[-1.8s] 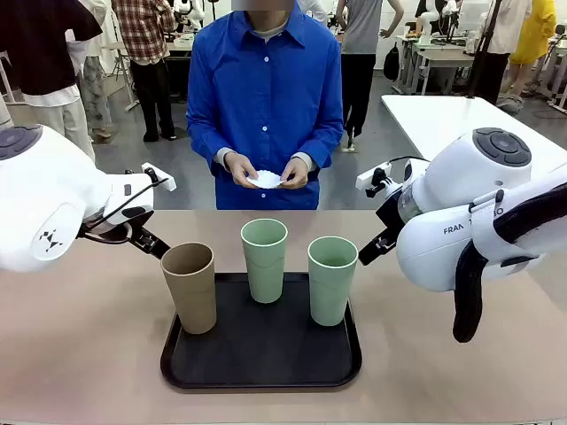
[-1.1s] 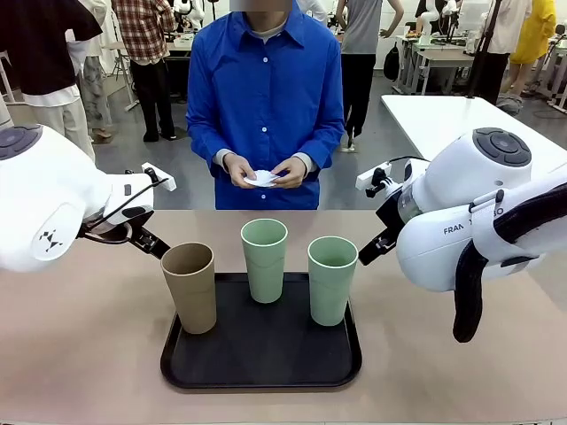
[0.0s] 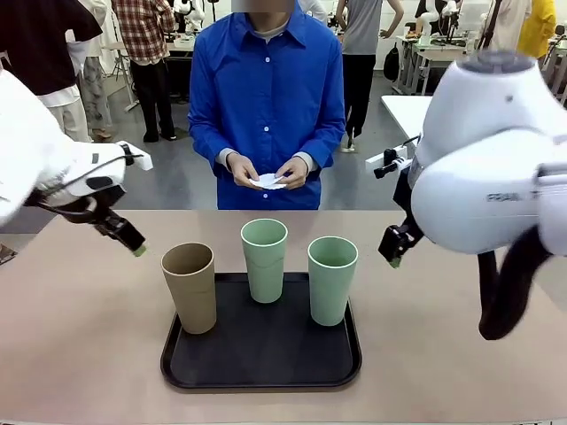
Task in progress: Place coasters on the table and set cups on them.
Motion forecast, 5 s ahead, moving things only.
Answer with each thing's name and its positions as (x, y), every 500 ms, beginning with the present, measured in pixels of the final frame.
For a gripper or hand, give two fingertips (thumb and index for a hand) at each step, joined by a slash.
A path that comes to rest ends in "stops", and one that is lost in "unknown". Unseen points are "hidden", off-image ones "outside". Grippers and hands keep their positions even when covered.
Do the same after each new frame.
white paper coaster: (268, 181) (268, 180) (269, 180) (269, 176) (269, 172) (268, 170) (266, 169) (262, 169) (258, 169) (254, 169) (250, 170)
white paper coaster: (268, 182) (269, 181) (270, 181) (270, 177) (270, 173) (270, 171) (273, 170) (276, 181) (273, 206) (270, 232) (269, 242)
hand on the left: (258, 179)/(261, 189) (259, 178)/(261, 187) (260, 177)/(260, 186) (258, 175)/(261, 184) (255, 172)/(262, 182) (254, 171)/(262, 180) (254, 170)/(261, 178) (251, 170)/(259, 177) (248, 170)/(256, 177) (245, 171)/(253, 177) (241, 171)/(249, 178)
hand on the right: (276, 175)/(275, 183) (277, 176)/(276, 184) (279, 177)/(277, 184) (280, 175)/(280, 182) (280, 172)/(282, 180) (281, 171)/(283, 178) (283, 169)/(283, 177) (283, 172)/(281, 178) (276, 182)/(276, 187) (269, 192)/(271, 196) (261, 189)/(264, 194)
robot's left gripper: (144, 251)/(114, 231) (93, 272)/(63, 247) (108, 269)/(78, 247) (76, 223)/(68, 236) (16, 190)/(21, 227) outside outside stops
robot's right gripper: (426, 239)/(389, 260) (464, 267)/(417, 292) (453, 264)/(407, 286) (503, 252)/(471, 225) outside outside outside stops

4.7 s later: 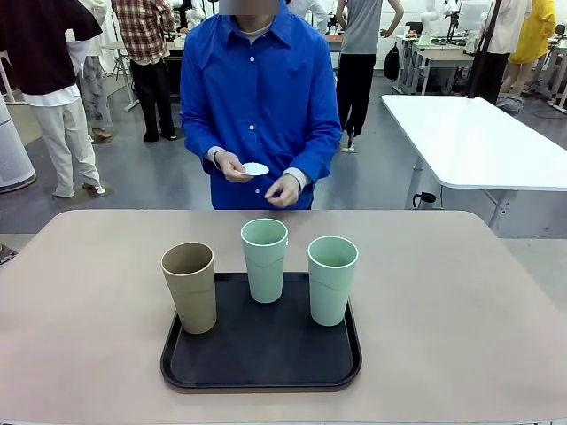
white paper coaster: (252, 169) (248, 170) (244, 171) (253, 171) (264, 171) (267, 170) (270, 171) stops
hand on the left: (244, 171)/(252, 177) (239, 172)/(248, 178) (235, 172)/(244, 179) (242, 172)/(251, 179) (252, 172)/(261, 179) (256, 170)/(263, 178) (259, 171)/(266, 178) stops
hand on the right: (266, 196)/(269, 200) (257, 185)/(260, 190) (249, 174)/(251, 181) (258, 172)/(257, 179) (271, 173)/(268, 179) (273, 172)/(269, 179) (276, 172)/(272, 180) stops
robot's left gripper: outside outside outside outside outside (18, 158)/(15, 156) (83, 215)/(83, 191) (102, 255)/(109, 228) (97, 259)/(110, 230) (112, 273)/(136, 238) (118, 278)/(137, 247)

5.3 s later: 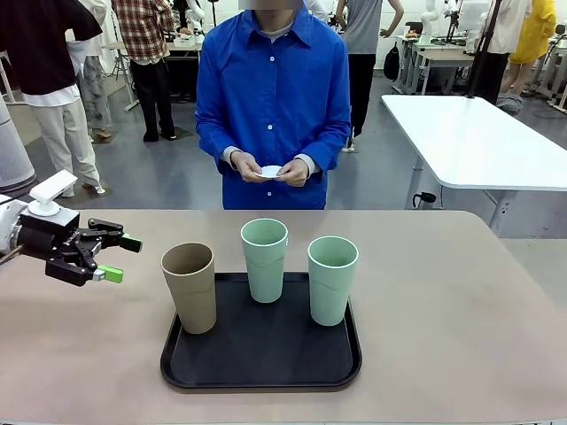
robot's left gripper: (122, 278)/(141, 249) (123, 281)/(143, 252) (142, 292)/(162, 262) (155, 294)/(173, 266) (162, 297)/(183, 270) (169, 300)/(191, 274) (175, 308)/(198, 281) (180, 317)/(204, 287) (181, 318)/(205, 287) (185, 314)/(208, 284) (200, 304)/(208, 294)

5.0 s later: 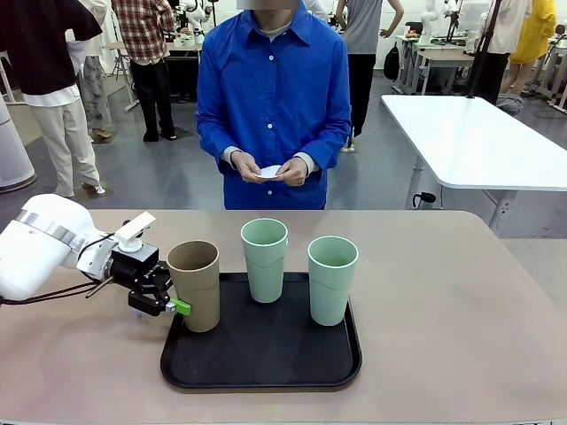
brown cup: (196, 284) (181, 249) (158, 190) (158, 172) (193, 161) (241, 151) (262, 161) (263, 162) (266, 166) (272, 172) (277, 178)
robot's left gripper: (200, 304)/(208, 294) (183, 286)/(202, 261) (152, 209)/(172, 189) (151, 207)/(170, 187) (191, 169)/(201, 154) (249, 173)/(252, 158) (266, 181)/(268, 167) (265, 182)/(268, 168) (265, 182)/(268, 168) (269, 184)/(272, 169) (279, 197)/(282, 181)

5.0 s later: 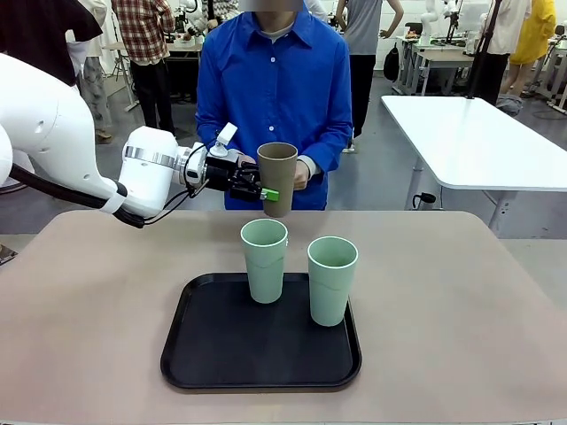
brown cup: (277, 178) (275, 185) (273, 193) (271, 200) (271, 203) (270, 207) (269, 210) (269, 211) stops
robot's left gripper: (279, 197)/(282, 181) (275, 203)/(278, 187) (268, 209)/(272, 194) (272, 216)/(276, 202) (273, 219)/(277, 204) (271, 225)/(275, 211) (271, 225)/(275, 211) (270, 228)/(274, 214) (270, 229)/(274, 215) (268, 233)/(273, 218) (267, 233)/(272, 218)

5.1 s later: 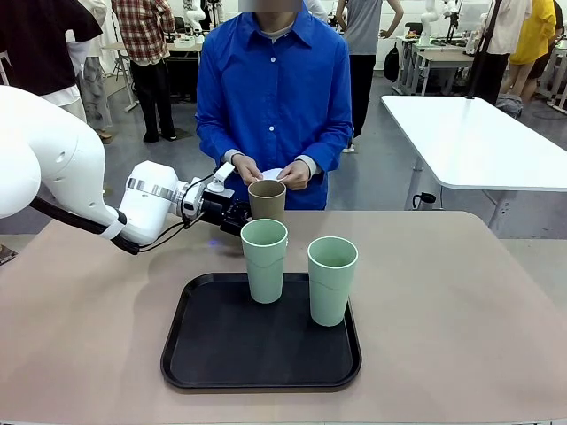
robot's left gripper: (267, 233)/(272, 218) (263, 232)/(269, 216) (261, 231)/(268, 216) (261, 231)/(267, 216) (257, 231)/(263, 215) (236, 230)/(242, 215) (208, 201)/(211, 190) (185, 198)/(178, 185) (184, 198)/(172, 184) (183, 200)/(171, 187) (130, 226)/(112, 217)

